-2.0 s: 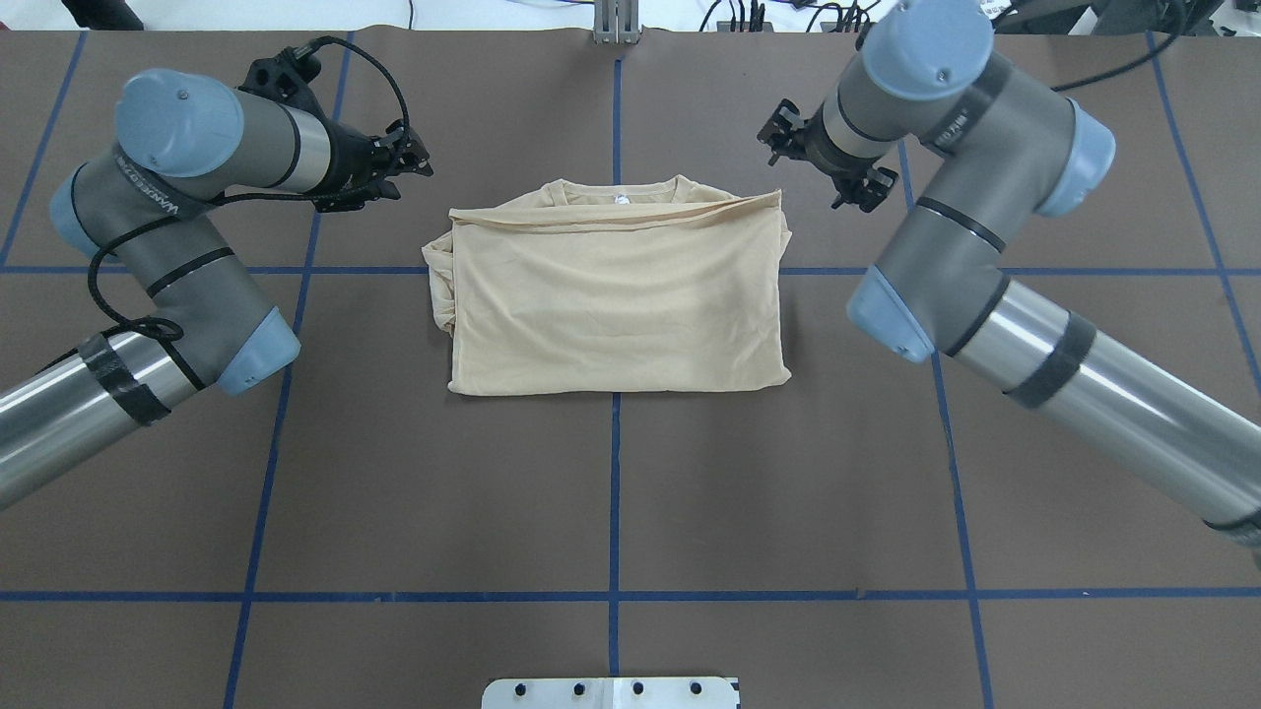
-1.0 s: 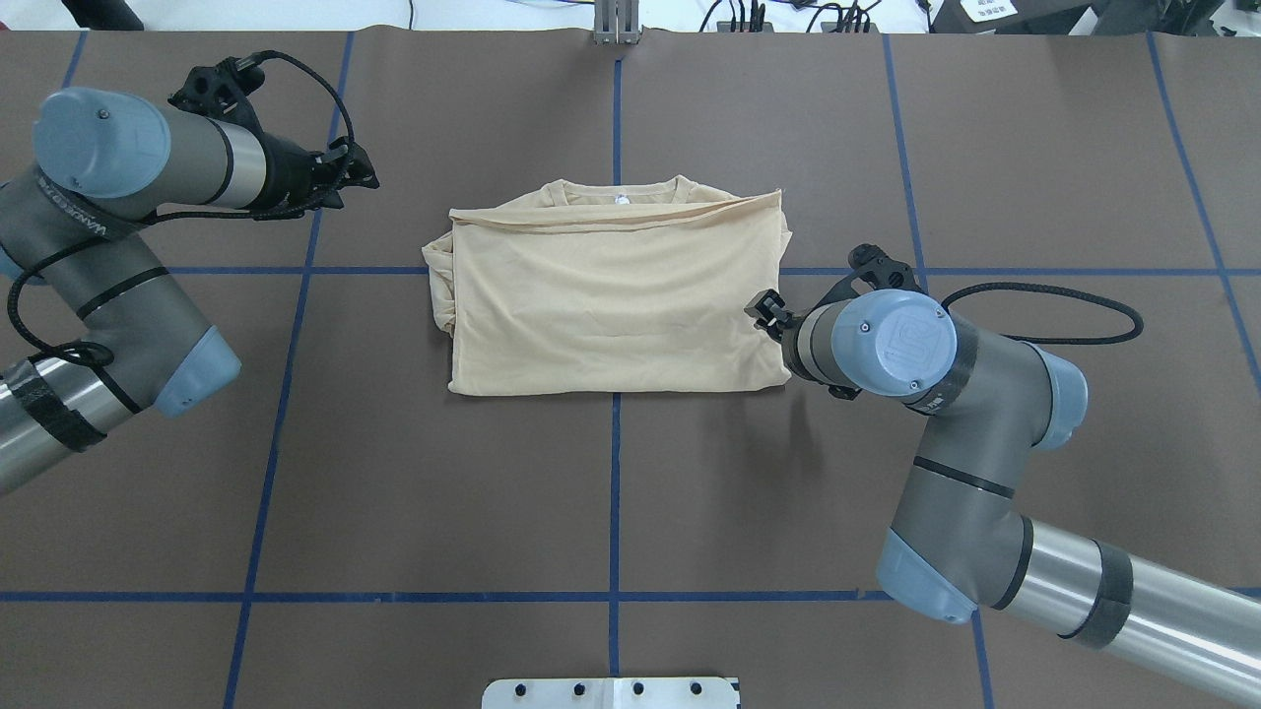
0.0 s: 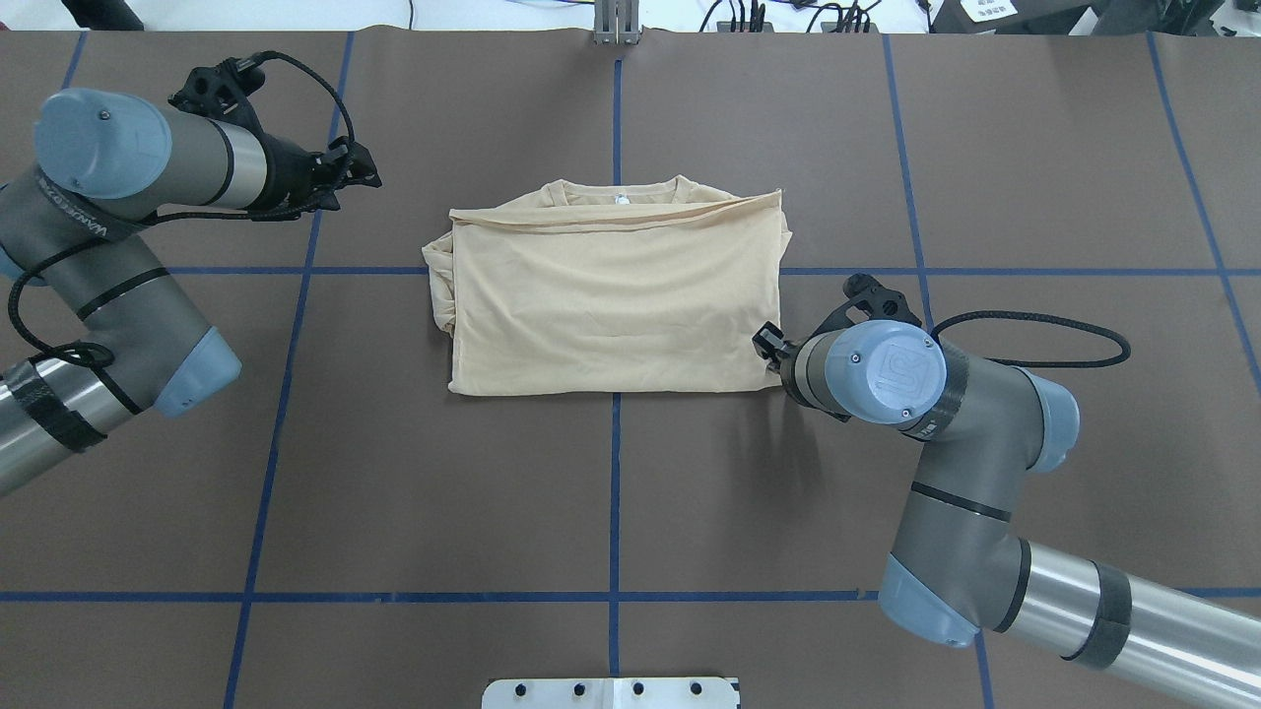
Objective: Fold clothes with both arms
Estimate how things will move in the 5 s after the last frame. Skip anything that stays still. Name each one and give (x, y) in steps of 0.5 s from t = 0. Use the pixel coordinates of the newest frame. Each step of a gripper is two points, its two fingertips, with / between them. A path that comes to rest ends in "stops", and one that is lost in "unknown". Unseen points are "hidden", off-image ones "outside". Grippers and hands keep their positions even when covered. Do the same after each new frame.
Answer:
cream T-shirt: (613, 291) (613, 291) (663, 363) (721, 444) (759, 498) (761, 500) (761, 500) (761, 500) (761, 500) (745, 491) (694, 455)
robot's left gripper: (340, 201)/(379, 180) (340, 201)/(378, 179) (361, 188)/(405, 160) (460, 287)/(517, 248) (482, 434)/(551, 401) (488, 476)/(550, 452) (521, 490)/(574, 471) (532, 500)/(575, 485) (540, 505)/(569, 495) (549, 473)/(550, 472) (513, 334)/(515, 334)
robot's right gripper: (771, 359)/(800, 385) (784, 370)/(785, 371) (834, 451)/(835, 452) (850, 648)/(851, 649) outside (879, 636)/(956, 688) (821, 451)/(887, 507) (781, 398)/(850, 453) (779, 395)/(848, 450) (783, 388)/(852, 443) (788, 383)/(856, 437)

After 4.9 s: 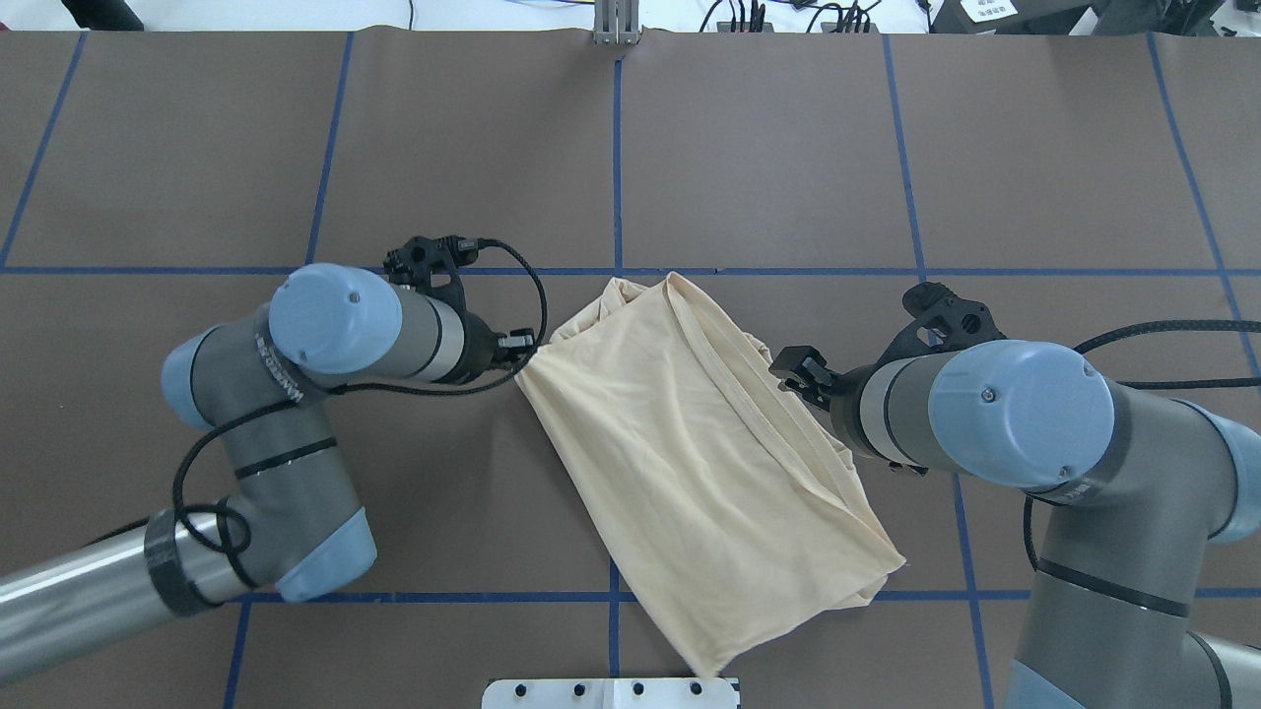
cream T-shirt: (703, 465) (650, 412) (613, 376) (613, 376) (613, 376) (613, 376) (613, 376) (614, 379) stops
robot's left gripper: (516, 363)/(518, 363) (522, 224)/(524, 224) (505, 194)/(533, 186) (492, 192)/(526, 182) (471, 199)/(505, 189) (443, 202)/(477, 194) (443, 202)/(476, 194) (437, 205)/(471, 195) (413, 325)/(442, 301) (480, 511)/(508, 483) (494, 567)/(520, 545)
robot's right gripper: (788, 384)/(856, 437) (771, 376)/(838, 430) (720, 406)/(785, 459) (693, 488)/(746, 549) (681, 490)/(717, 554) (681, 486)/(708, 544) (688, 509)/(696, 527) (692, 519)/(694, 523) (702, 518)/(704, 522) stops

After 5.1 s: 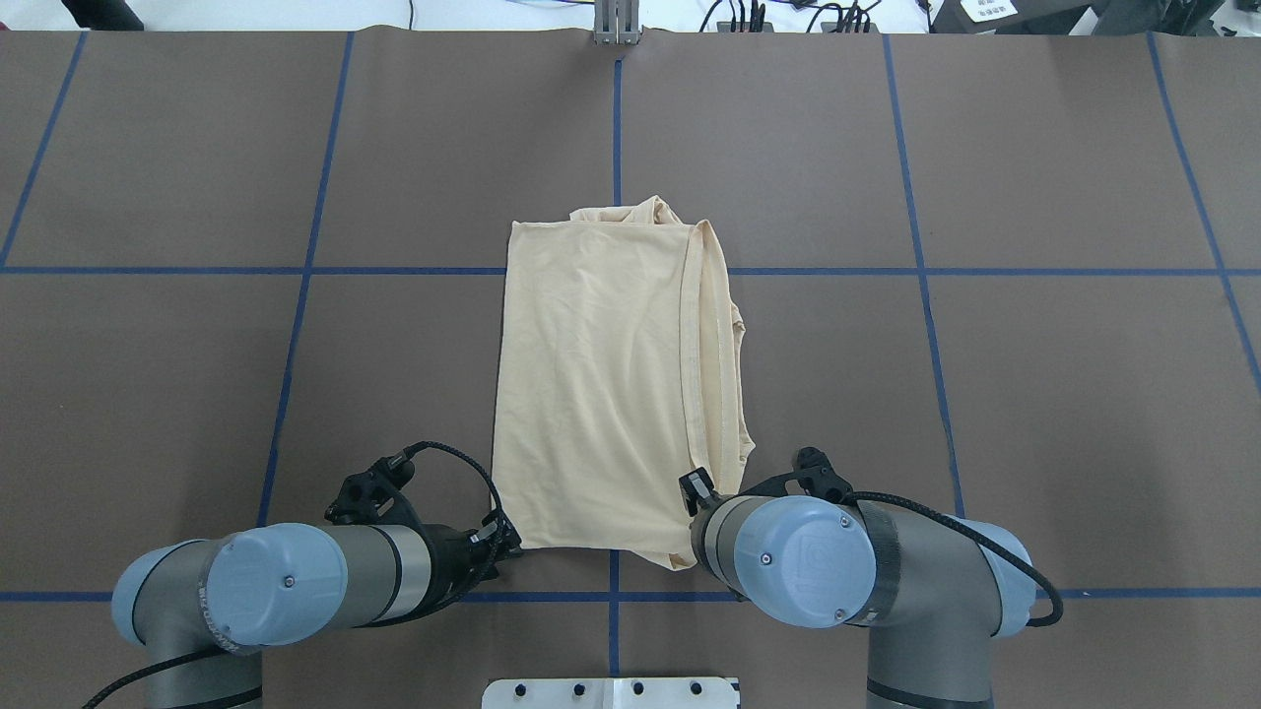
cream T-shirt: (619, 386) (619, 386) (618, 387) (617, 381) (614, 352) (605, 334) (604, 324) (603, 317) (603, 316) (597, 303) (593, 297)
robot's left gripper: (495, 567)/(519, 545) (511, 551)/(511, 551) (520, 561)/(520, 561) (533, 450)/(533, 450) (514, 302)/(515, 302) (505, 259)/(506, 258) (499, 252)/(500, 252) (495, 254)/(496, 254) (504, 248)/(504, 248) (481, 216)/(482, 215) (456, 205)/(477, 188)
robot's right gripper: (700, 525)/(702, 529) (703, 525)/(705, 529) (712, 523)/(714, 528) (732, 430)/(734, 434) (682, 288)/(684, 291) (676, 265)/(678, 268) (674, 257)/(676, 261) (672, 249)/(675, 252) (661, 229)/(676, 254) (675, 202)/(690, 226) (660, 194)/(678, 222)

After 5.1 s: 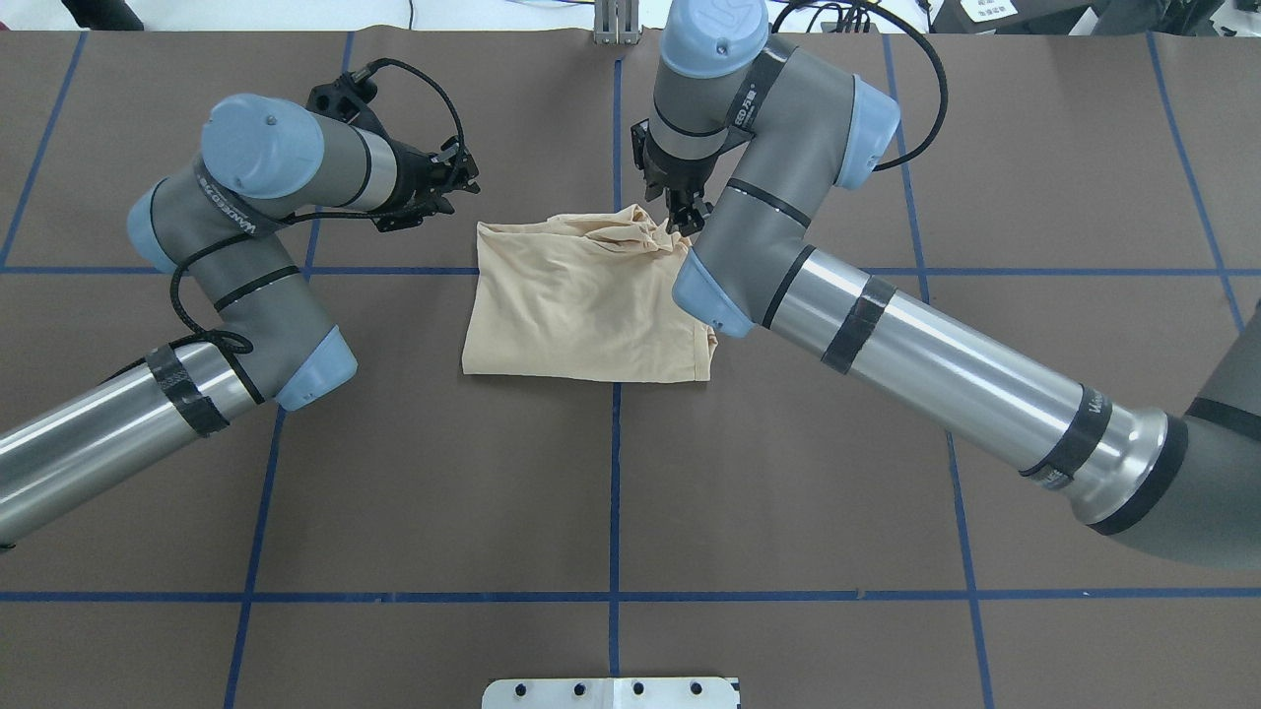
robot's left gripper: (453, 204)/(476, 186) (404, 184)/(429, 164) (393, 183)/(418, 164) (378, 188)/(403, 170) (344, 183)/(370, 168) (227, 192)/(256, 187) (45, 180)/(75, 185) outside outside outside outside
robot's right gripper: (655, 200)/(674, 228) (620, 264)/(630, 276) (641, 257)/(641, 257) (682, 181)/(682, 181) (777, 120)/(777, 120) (938, 120)/(938, 120) (1129, 141)/(1129, 141) outside outside outside outside

